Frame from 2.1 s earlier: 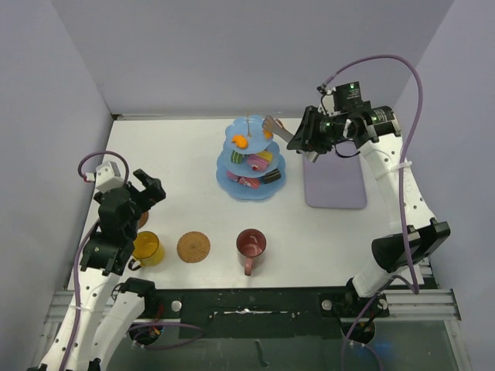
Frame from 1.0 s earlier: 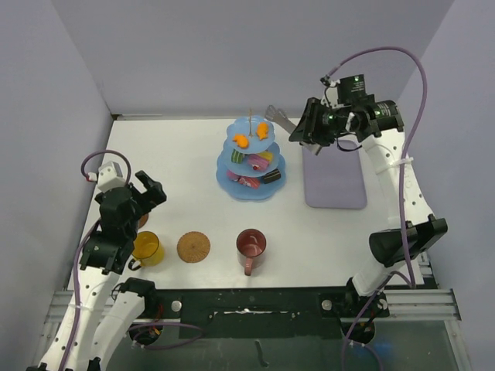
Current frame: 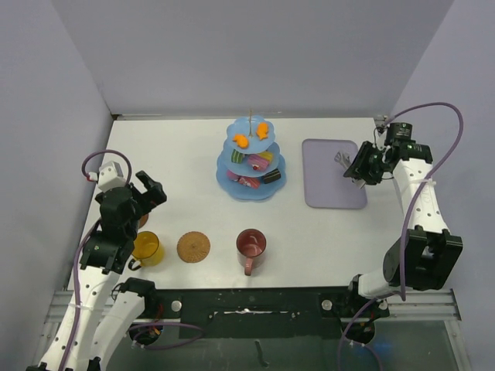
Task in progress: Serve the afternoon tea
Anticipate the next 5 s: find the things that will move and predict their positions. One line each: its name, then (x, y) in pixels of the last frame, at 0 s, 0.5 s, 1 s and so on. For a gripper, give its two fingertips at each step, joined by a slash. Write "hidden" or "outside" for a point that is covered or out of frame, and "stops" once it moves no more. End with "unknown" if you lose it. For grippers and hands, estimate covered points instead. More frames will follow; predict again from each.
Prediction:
metal tongs: (350, 169) (341, 173) (333, 178) (336, 185) (338, 188) stops
dark brown wooden coaster: (132, 216) (132, 216) (132, 216) (132, 216) (132, 216) hidden hidden (132, 216) (132, 216) (132, 216) (146, 216)
robot's left gripper: (132, 197)/(159, 183) (134, 195)/(161, 182) (134, 197)/(161, 183) (133, 201)/(160, 187) (135, 201)/(162, 188) (140, 205)/(165, 189) (161, 213)/(185, 198) (168, 223)/(192, 208) (138, 214)/(161, 196) (131, 212)/(152, 194) (153, 214)/(174, 199)
robot's right gripper: (345, 175)/(352, 179) (341, 176)/(347, 179) (329, 189)/(336, 190) (329, 199)/(339, 201) (329, 197)/(347, 200) (325, 176)/(346, 184) (320, 180)/(339, 196) (326, 182)/(341, 205) (325, 189)/(348, 206) stops

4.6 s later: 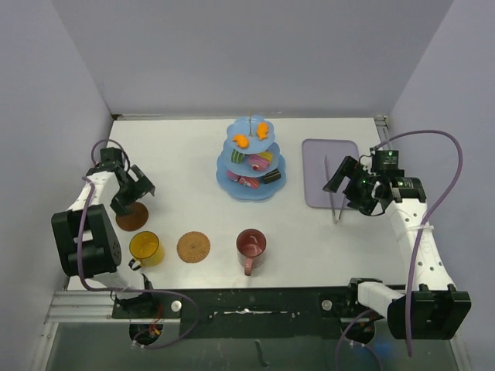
dark brown wooden coaster: (132, 216) (148, 216) (157, 216) (161, 216) (165, 216) (191, 214) (210, 212) stops
robot's left gripper: (131, 212)/(152, 195) (156, 214)/(177, 199) (189, 207)/(210, 194) (175, 192)/(195, 177) (169, 218)/(190, 203) (195, 209)/(215, 196) (221, 205)/(241, 192) (193, 212)/(215, 198) (181, 237)/(203, 222) (170, 229)/(194, 216) (160, 229)/(185, 217)
robot's right gripper: (324, 188)/(348, 204) (322, 189)/(346, 204) (321, 191)/(344, 206) (316, 192)/(341, 206) (309, 195)/(335, 206) (307, 194)/(333, 205) (297, 196)/(325, 203) (271, 206)/(301, 204) (251, 237)/(280, 228) (235, 276)/(264, 267) (240, 258)/(262, 257)

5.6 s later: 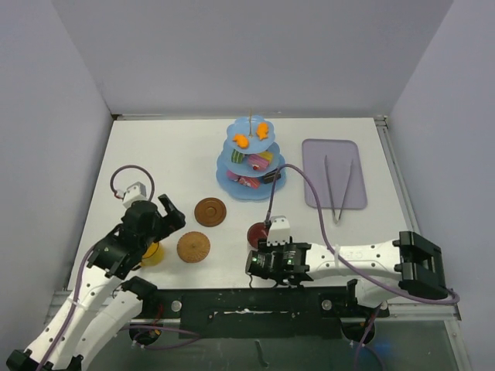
pinkish-red mug: (261, 242) (262, 241) (263, 240) (263, 238) (255, 225) (231, 207) (212, 200) (207, 204) stops
robot's left gripper: (158, 227)/(183, 215) (158, 227)/(182, 214) (158, 225)/(183, 213) (159, 226)/(183, 214) (156, 224)/(180, 212) (153, 224)/(177, 211) (149, 223)/(172, 209) stops
robot's right gripper: (265, 260)/(278, 259) (267, 254)/(282, 247) (265, 253)/(272, 248) (271, 252)/(275, 249) (262, 238)/(266, 235) (233, 220)/(237, 217) (218, 210)/(222, 206) (216, 214)/(219, 211) (211, 218)/(220, 209) (208, 210)/(223, 198) (204, 241)/(215, 232)

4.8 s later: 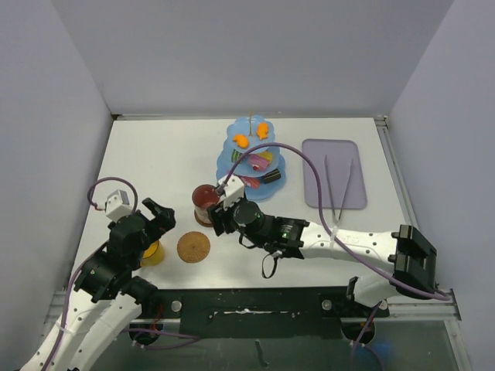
tan woven coaster: (193, 247) (193, 247) (193, 247) (195, 246) (217, 240) (238, 233) (254, 227) stops
robot's left gripper: (149, 224)/(172, 209) (141, 230)/(163, 212) (135, 232)/(156, 213) (133, 234)/(153, 214) (134, 234)/(153, 214) (134, 234)/(153, 214) (134, 234)/(154, 214) (136, 234)/(156, 214) (139, 232)/(164, 214) (132, 241)/(152, 221) (124, 249)/(138, 231)
robot's right gripper: (209, 214)/(224, 203) (211, 253)/(217, 248) (198, 249)/(204, 244) (197, 250)/(203, 244) (240, 263)/(246, 259) (256, 232)/(262, 232) (262, 224)/(269, 224) (264, 215)/(277, 216) (253, 220)/(269, 220) (262, 214)/(279, 215) (278, 211)/(295, 213)

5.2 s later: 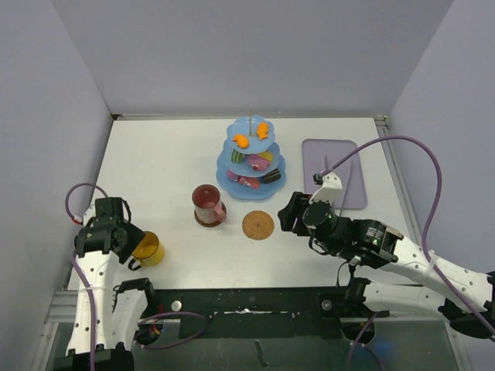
yellow glass cup: (147, 250) (147, 250) (151, 243) (163, 232) (174, 233) (173, 233) (173, 233) (173, 233) (173, 233) (173, 233) hidden
robot's left gripper: (130, 253)/(140, 240) (131, 256)/(141, 241) (140, 251)/(142, 246) (157, 239)/(157, 238) (157, 232)/(163, 219) (129, 225)/(144, 206) (132, 236)/(145, 218) (99, 250)/(112, 226) (96, 256)/(110, 233) (96, 261)/(110, 237) (97, 261)/(111, 237)
robot's right gripper: (279, 213)/(296, 214) (279, 214)/(296, 213) (283, 211)/(303, 209) (274, 215)/(294, 211) (249, 224)/(266, 214) (220, 244)/(236, 232) (180, 247)/(197, 234) (171, 246)/(193, 237) (168, 242)/(190, 234) (166, 243)/(188, 236) (173, 236)/(193, 230)

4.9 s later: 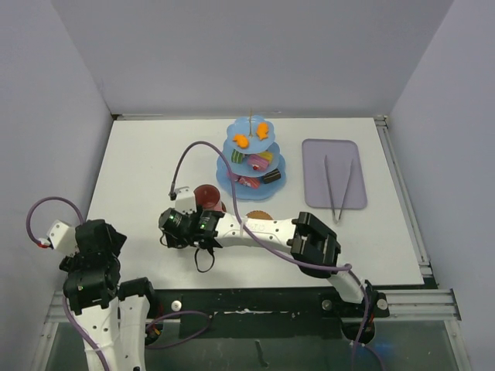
yellow glass cup: hidden (173, 233) hidden (176, 224) (177, 226) (177, 226) (180, 228) (199, 232) (238, 231) (265, 219) (267, 218)
robot's right gripper: (173, 236)/(192, 231) (163, 241)/(186, 231) (175, 234)/(193, 228) (179, 238)/(188, 234) (181, 239)/(191, 233) (182, 235)/(190, 229) (187, 236)/(190, 232) (210, 247)/(213, 243) (258, 237)/(262, 233) (276, 229)/(281, 227) (269, 233)/(273, 230)

